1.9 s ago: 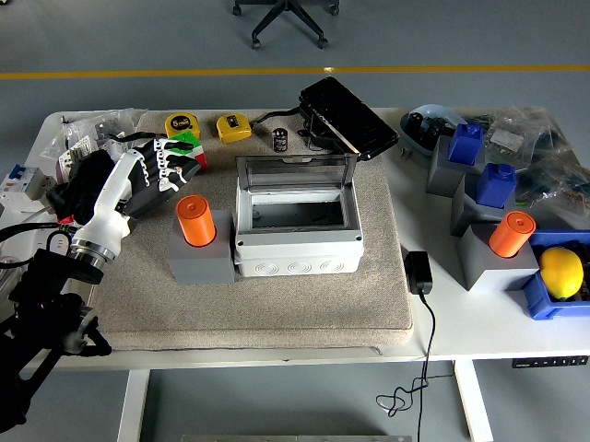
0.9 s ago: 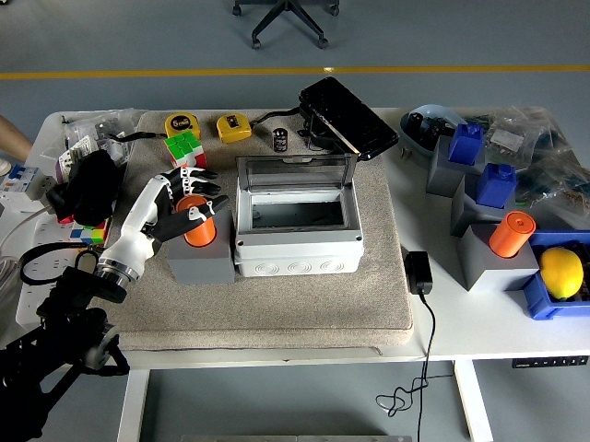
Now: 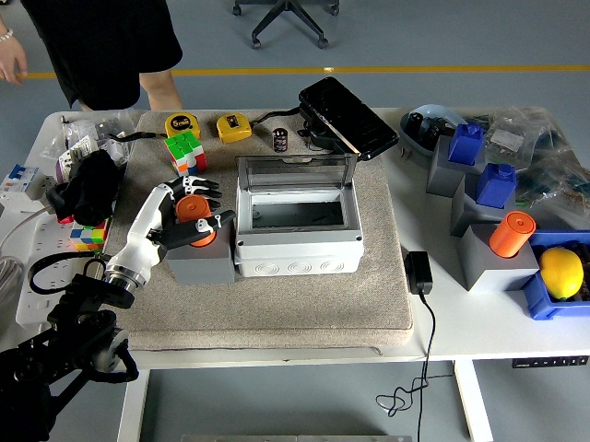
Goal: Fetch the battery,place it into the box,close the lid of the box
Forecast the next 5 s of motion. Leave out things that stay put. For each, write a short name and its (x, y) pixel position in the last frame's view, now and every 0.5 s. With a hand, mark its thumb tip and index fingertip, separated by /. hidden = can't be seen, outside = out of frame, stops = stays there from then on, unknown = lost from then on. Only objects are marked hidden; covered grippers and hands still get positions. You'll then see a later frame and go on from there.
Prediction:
orange cylindrical battery: (196, 223) (196, 223) (195, 225) (200, 222) (217, 206) (267, 195) (313, 208) (311, 206) (307, 208) (300, 212) (289, 213)
black and white robot hand: (234, 214)/(219, 186) (240, 217)/(218, 197) (242, 220)/(213, 204) (250, 218)/(220, 199) (265, 213)/(243, 183) (314, 218)/(304, 172) (362, 242)/(351, 190) (368, 236)/(352, 188) (365, 238)/(348, 189) (365, 240)/(350, 191) (374, 234)/(362, 184)
human hand with bead bracelet on the left: (25, 75)/(20, 84) (91, 77)/(88, 87) (123, 98)/(122, 104) (168, 81)/(166, 88) (181, 81)/(180, 88) (174, 82)/(175, 89) stops
human hand with smartwatch on the right: outside (277, 10)/(280, 24) (276, 80)/(282, 96) (276, 133)/(286, 155) (277, 153)/(287, 178) stops

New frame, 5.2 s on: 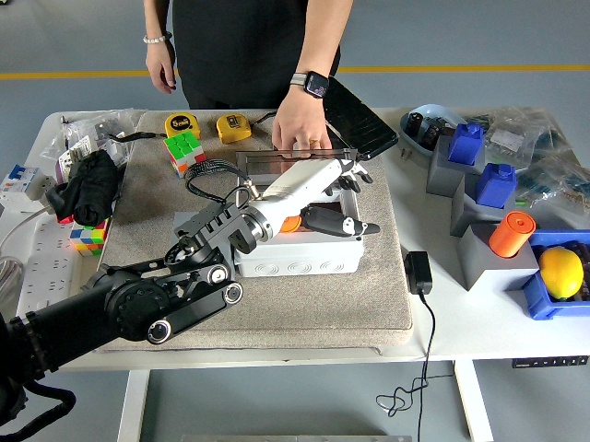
orange cylindrical battery: (287, 213) (287, 214) (287, 214) (295, 213) (316, 212) (330, 212) (329, 213) (329, 213) (329, 213) (312, 214) (286, 216)
black and white robot hand: (380, 228)/(368, 175) (372, 212)/(357, 168) (303, 214)/(284, 178) (293, 229)/(273, 195) (330, 228)/(308, 197) (357, 208)/(336, 183) (365, 186)/(349, 167) (363, 192)/(359, 184) (383, 198)/(379, 191) (368, 198)/(364, 189) (343, 186)/(338, 177)

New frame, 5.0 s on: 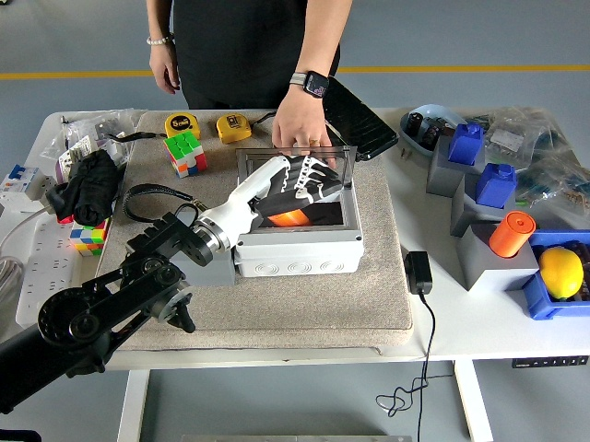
orange cylindrical battery: (286, 216) (268, 220) stops
transparent hinged box lid: (296, 167) (296, 171) (296, 171) (296, 172) (298, 182) (298, 201) (298, 207) stops
black and white robot hand: (343, 186)/(338, 177) (311, 175)/(307, 168) (301, 121)/(296, 104) (313, 176)/(291, 144) (315, 193)/(300, 171) (308, 203)/(304, 187) (263, 166)/(265, 153) (179, 98)/(171, 92) (130, 78)/(122, 72) (119, 77)/(112, 71) (99, 78)/(91, 72)
human hand with bead bracelet on the left: (177, 84)/(179, 91) (177, 85)/(179, 92) (177, 85)/(179, 92) (177, 85)/(179, 92) (179, 85)/(180, 92) (180, 80)/(181, 87) (183, 74)/(182, 81) outside outside outside outside
human hand with smartwatch on the right: (277, 148)/(286, 173) (277, 151)/(286, 176) (277, 151)/(286, 178) (277, 150)/(287, 176) (279, 150)/(288, 173) (277, 148)/(286, 174) (243, 126)/(254, 147) (195, 95)/(206, 107) outside outside outside

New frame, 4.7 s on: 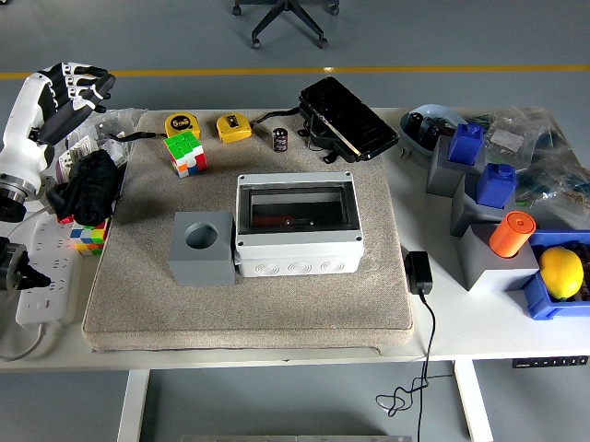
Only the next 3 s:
black and white robot hand: (115, 78)/(108, 72) (88, 77)/(80, 72) (91, 76)/(83, 72) (91, 85)/(84, 81) (98, 110)/(90, 107) (105, 118)/(97, 117) (109, 115)/(102, 113)

